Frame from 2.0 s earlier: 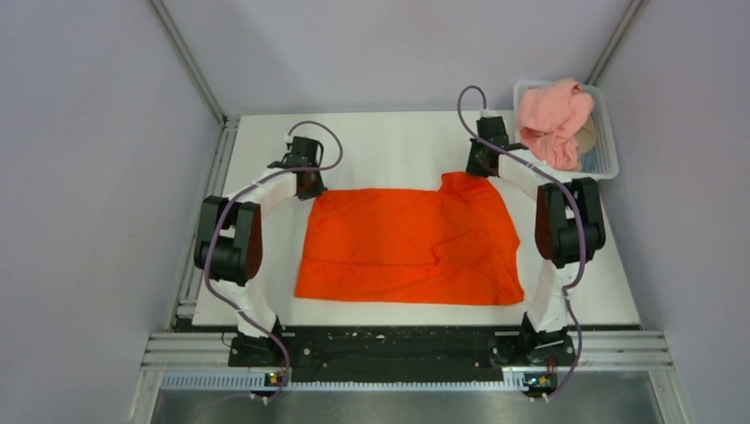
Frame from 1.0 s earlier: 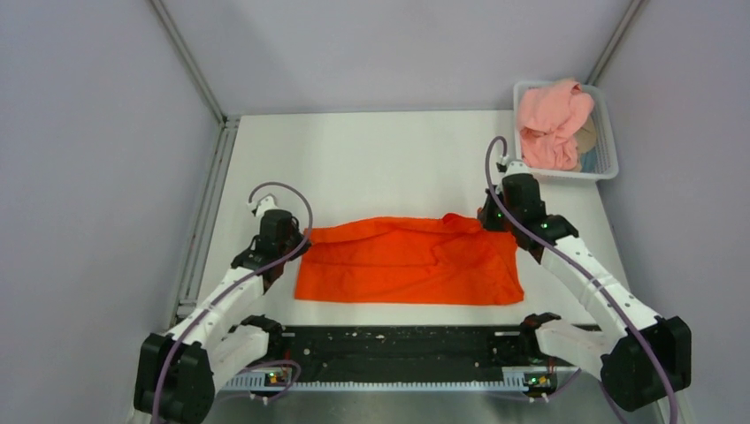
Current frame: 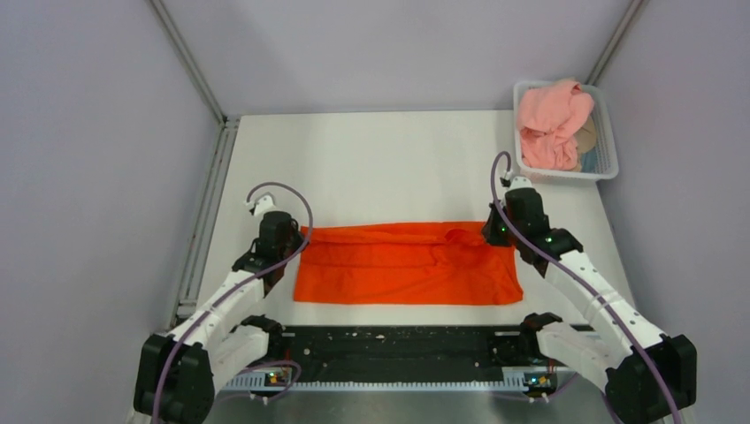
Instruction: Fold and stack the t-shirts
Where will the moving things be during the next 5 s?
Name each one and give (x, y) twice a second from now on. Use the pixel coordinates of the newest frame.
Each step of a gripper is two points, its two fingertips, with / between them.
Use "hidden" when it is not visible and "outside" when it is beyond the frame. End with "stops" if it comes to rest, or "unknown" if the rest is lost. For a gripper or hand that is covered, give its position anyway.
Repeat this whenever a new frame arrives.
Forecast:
orange t-shirt: (409, 264) (409, 264) (409, 264) (407, 262) (399, 237) (404, 206) (410, 203) stops
robot's left gripper: (301, 234)/(301, 234) (292, 248)/(306, 239) (303, 234)/(327, 218) (317, 258)/(342, 244) (338, 267)/(362, 256) (386, 265)/(410, 256) (407, 273)/(434, 271) (376, 264)/(407, 266) (363, 281)/(387, 281) (380, 282)/(380, 282) (383, 285)/(383, 285)
robot's right gripper: (484, 231)/(484, 231) (477, 254)/(496, 259) (470, 241)/(499, 251) (453, 247)/(481, 260) (429, 181)/(455, 191) (393, 141)/(416, 145) (381, 139)/(404, 139) (413, 98)/(445, 96) (444, 228)/(475, 232) (444, 264)/(467, 267) (447, 283)/(452, 283)

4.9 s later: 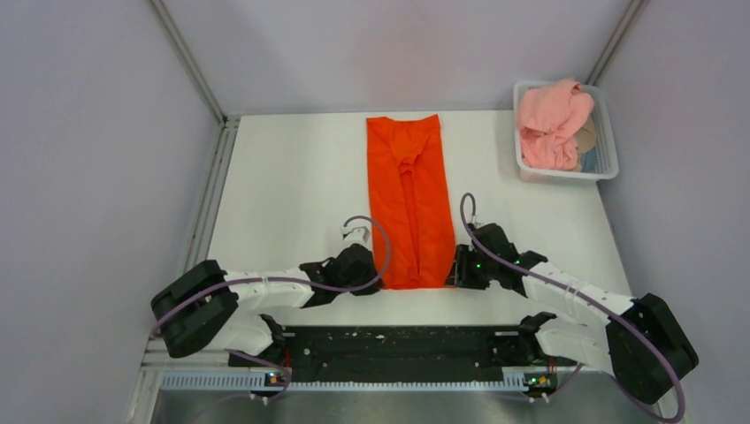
orange t-shirt: (410, 203) (411, 212) (410, 199) (409, 187) (409, 182) (409, 179) (409, 179) (409, 179) (409, 179) (410, 178) (415, 211)
robot's left gripper: (383, 284)/(383, 284) (380, 295)/(380, 295) (385, 267)/(385, 267) (379, 214)/(379, 214) (374, 191)/(374, 191) (375, 189)/(375, 189) (358, 196)/(384, 188) (361, 239)/(382, 233) (371, 237)/(376, 235) (378, 233)/(378, 233) (373, 266)/(373, 266)
robot's right gripper: (446, 283)/(456, 284) (449, 294)/(450, 294) (445, 265)/(445, 265) (435, 212)/(435, 212) (436, 185)/(436, 185) (438, 184)/(439, 184) (430, 177)/(458, 182) (441, 216)/(467, 222) (445, 222)/(461, 226) (449, 224)/(450, 224) (448, 263)/(449, 263)

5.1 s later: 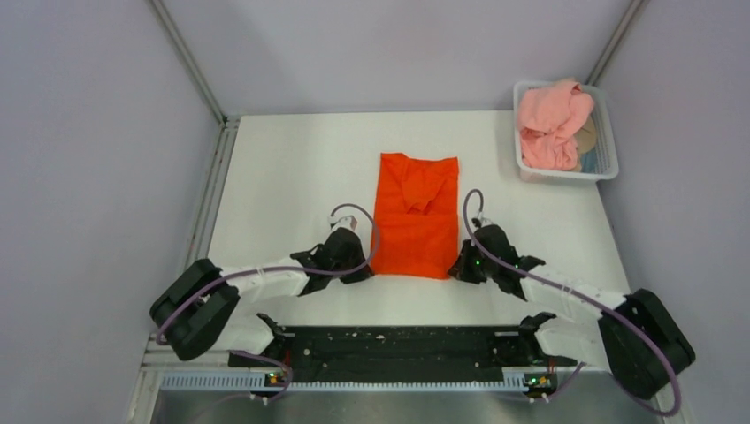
orange t-shirt: (416, 217) (417, 231) (418, 218) (419, 206) (419, 194) (418, 185) stops
robot's left gripper: (372, 273)/(372, 273) (371, 296)/(371, 296) (378, 248)/(378, 248) (373, 196)/(373, 196) (372, 163)/(372, 163) (374, 153)/(374, 153) (359, 155)/(386, 150) (382, 171)/(407, 165) (383, 208)/(407, 204) (382, 208)/(406, 203) (370, 175)/(395, 171)
robot's right gripper: (449, 272)/(449, 272) (455, 290)/(456, 290) (461, 246)/(461, 246) (467, 201)/(468, 201) (461, 171)/(462, 171) (458, 160)/(458, 161) (446, 149)/(471, 160) (430, 164)/(449, 175) (424, 155)/(442, 167) (429, 151)/(449, 163) (464, 171)/(491, 182)

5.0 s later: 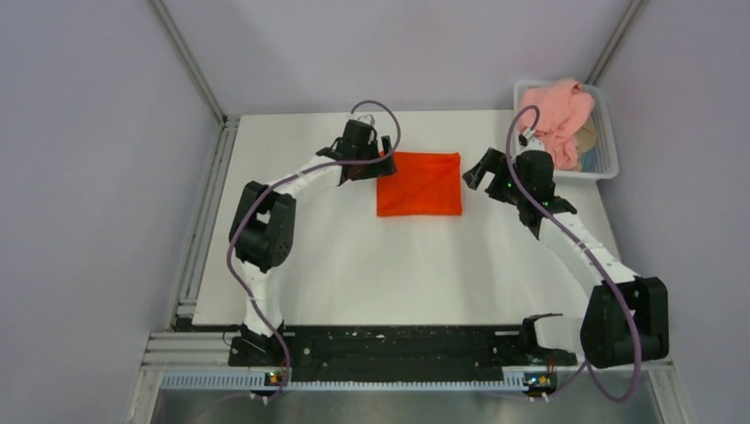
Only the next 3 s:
orange t-shirt: (420, 184) (419, 184) (365, 173) (298, 157) (276, 151) stops
robot's left gripper: (371, 175)/(395, 171) (386, 182)/(386, 182) (340, 171)/(340, 171) (258, 148)/(258, 148) (237, 139)/(247, 140) (249, 137)/(278, 134) (323, 178)/(353, 174)
robot's right gripper: (465, 175)/(493, 185) (476, 186)/(506, 196) (482, 188)/(512, 199) (484, 191)/(515, 202) (483, 193)/(514, 205) (482, 195)/(512, 206) (480, 201)/(510, 211)

